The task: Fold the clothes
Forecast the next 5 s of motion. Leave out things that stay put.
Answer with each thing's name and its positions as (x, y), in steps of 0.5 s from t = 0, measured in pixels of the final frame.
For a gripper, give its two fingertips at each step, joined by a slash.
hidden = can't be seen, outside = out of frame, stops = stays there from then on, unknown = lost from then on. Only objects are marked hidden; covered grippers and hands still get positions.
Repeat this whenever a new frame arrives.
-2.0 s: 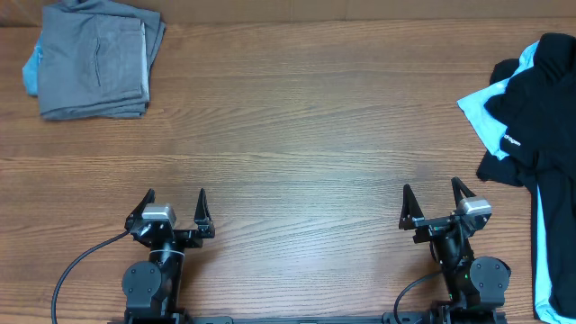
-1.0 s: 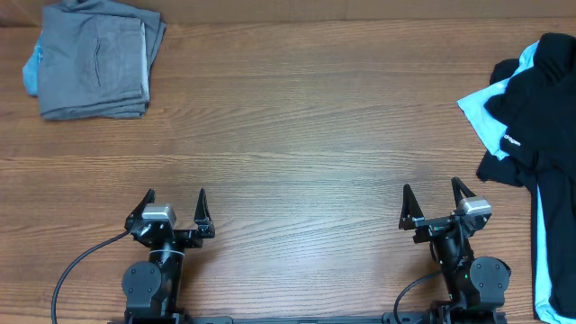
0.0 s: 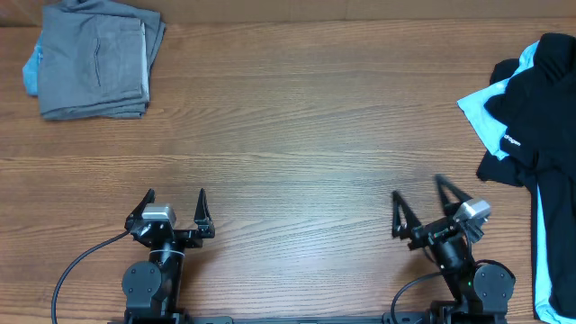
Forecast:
robot's right gripper: (395, 192)/(435, 176) (399, 209)/(428, 177) (449, 97)/(499, 97) (471, 72)/(522, 82) (508, 122)/(553, 137) (501, 113)/(540, 128) (504, 127)/(529, 138) (508, 130)/(532, 142) (504, 135)/(524, 145) (507, 140)/(519, 146) (515, 139)/(515, 140)

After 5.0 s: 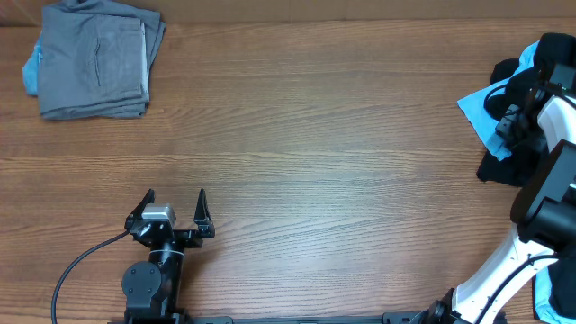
black polo shirt: (550, 151) (549, 144) (446, 139) (302, 148) (273, 149) stops
robot's left gripper: (151, 192)/(198, 189) (151, 192)/(198, 189) (151, 192)/(198, 189) (151, 192)/(198, 189) (151, 192)/(198, 189) (151, 192)/(198, 189) (151, 192)/(198, 188) (153, 186)/(202, 185) (177, 153)/(220, 153) (141, 187)/(173, 155) (144, 209)/(170, 174)
robot's right gripper: (515, 139)/(515, 140) (529, 86)/(529, 86) (316, 43)/(316, 43) (199, 111)/(219, 108) (313, 90)/(357, 102) (331, 151)/(378, 162) (307, 196)/(350, 203) (294, 191)/(337, 197) stops

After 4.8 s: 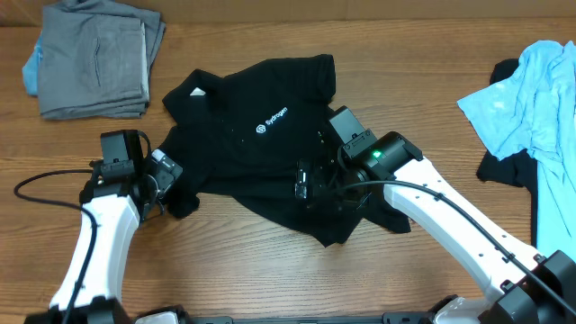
black polo shirt: (273, 149) (273, 149) (273, 149) (273, 149) (273, 149) (273, 149) (273, 149) (273, 149) (273, 152) (269, 148) (237, 175)
robot's left gripper: (141, 206)/(167, 170) (151, 210)/(172, 181) (159, 197)/(163, 191) (155, 197)/(159, 191) (154, 197)/(160, 190) (155, 197)/(159, 191) (154, 198)/(160, 190) (154, 198)/(160, 190) (158, 194)/(159, 194) (143, 166)/(143, 166) (110, 151)/(110, 151)
robot's right gripper: (296, 189)/(338, 195) (296, 190)/(339, 196) (315, 201)/(359, 215) (313, 226)/(357, 238) (312, 238)/(351, 248) (312, 238)/(349, 245) (318, 237)/(350, 243) (323, 239)/(352, 245) (344, 245)/(344, 245) (346, 203)/(346, 203) (381, 152)/(381, 152)

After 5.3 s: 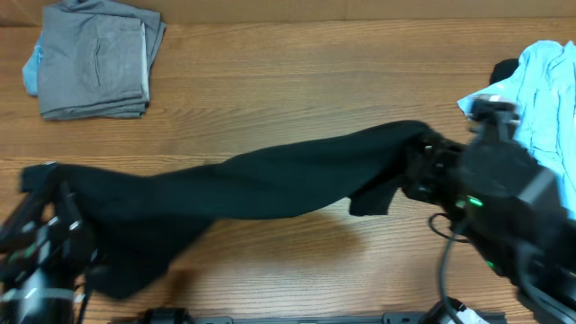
black polo shirt: (216, 193) (240, 202) (273, 128) (290, 121) stops
robot's left gripper: (49, 167)/(50, 166) (10, 119)/(10, 118) (138, 23)/(145, 19) (162, 81)/(200, 60) (185, 117)/(228, 106) (243, 168)/(285, 174) (255, 196)/(292, 204) (267, 208)/(267, 208) (234, 209)/(234, 209) stops
robot's right gripper: (412, 138)/(412, 138) (451, 110)/(452, 110) (406, 50)/(420, 61) (394, 75)/(432, 100) (378, 100)/(421, 119) (374, 106)/(416, 124) (373, 102)/(415, 120) (373, 105)/(415, 122) (368, 149)/(402, 162) (349, 170)/(379, 179) (359, 160)/(388, 168)

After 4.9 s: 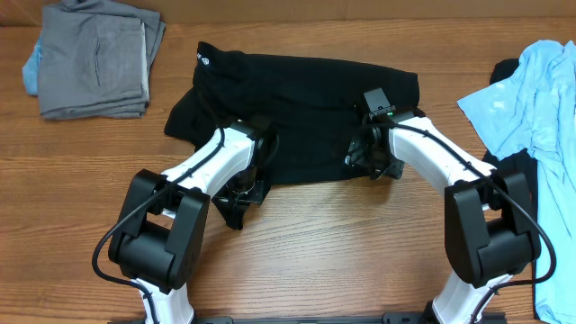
black polo shirt: (286, 123) (286, 123) (286, 127) (286, 134) (286, 141) (286, 148) stops
robot's left gripper: (232, 207)/(233, 208) (232, 207)/(233, 207) (206, 209)/(207, 209) (192, 216)/(193, 216) (183, 206)/(189, 205) (175, 203)/(220, 190) (179, 195)/(223, 182) stops
robot's right gripper: (358, 161)/(387, 170) (373, 163)/(381, 165) (423, 180)/(424, 180) (428, 205)/(428, 205) (421, 190)/(454, 213) (391, 157)/(429, 180) (377, 150)/(405, 164) (367, 157)/(391, 170) (371, 159)/(382, 165) (377, 160)/(388, 166) (379, 160)/(386, 164)

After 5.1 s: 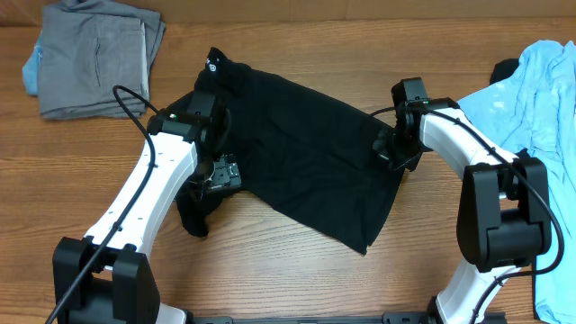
black polo shirt: (286, 148) (293, 147) (301, 146) (301, 146) (301, 146) (301, 146) (302, 146) (304, 145) (310, 144) (316, 143) (320, 142)
robot's right gripper: (379, 160)/(384, 162) (392, 148)/(392, 148) (446, 103)/(449, 106) (442, 87)/(469, 117) (390, 127)/(418, 146) (394, 130)/(417, 147) (402, 134)/(409, 139) (424, 110)/(424, 110) (438, 84)/(460, 107) (444, 95)/(474, 126) (397, 126)/(442, 148)

